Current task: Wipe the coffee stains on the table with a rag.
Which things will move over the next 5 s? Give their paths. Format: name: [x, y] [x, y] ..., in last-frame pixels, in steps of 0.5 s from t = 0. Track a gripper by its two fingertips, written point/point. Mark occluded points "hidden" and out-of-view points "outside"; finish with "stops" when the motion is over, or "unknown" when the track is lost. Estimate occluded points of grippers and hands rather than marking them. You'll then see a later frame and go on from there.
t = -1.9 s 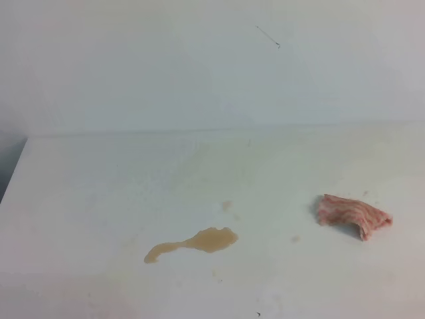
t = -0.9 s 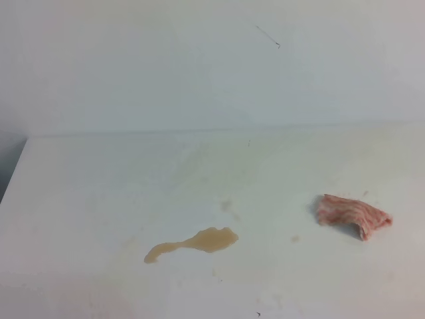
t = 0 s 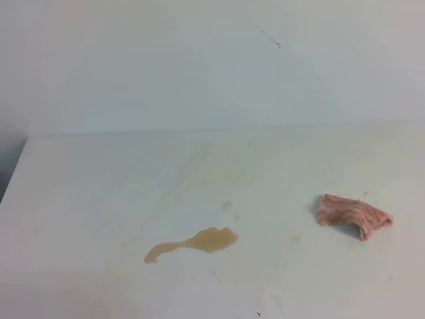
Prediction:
pink striped rag: [353, 214] [353, 214] [353, 214] [353, 214] [353, 214] [353, 214] [351, 216] [315, 184] [238, 189] [212, 229] [203, 227]
robot's right gripper: outside outside outside outside outside [357, 188]/[401, 188] [358, 218]/[378, 218] [319, 189]/[320, 189] [248, 192]/[249, 192] [223, 236]/[224, 236] [202, 234]/[203, 234]

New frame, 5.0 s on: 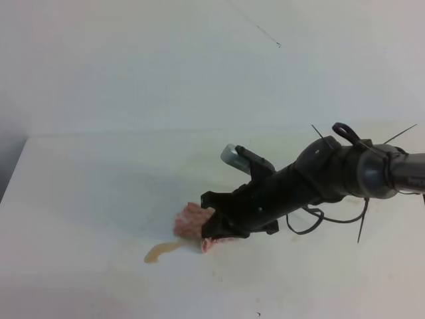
pink striped rag: [203, 227] [179, 231] [158, 242] [152, 251] [173, 229] [215, 217] [306, 175] [342, 184] [361, 208] [365, 213] [365, 213]
robot's right gripper: [202, 234]/[203, 234] [179, 234]/[179, 234] [159, 244]/[159, 244] [160, 267]/[160, 267] [186, 247]/[186, 247] [225, 226]/[226, 226] [315, 170]/[316, 170] [384, 161]/[396, 158] [369, 181]/[424, 171] outside outside

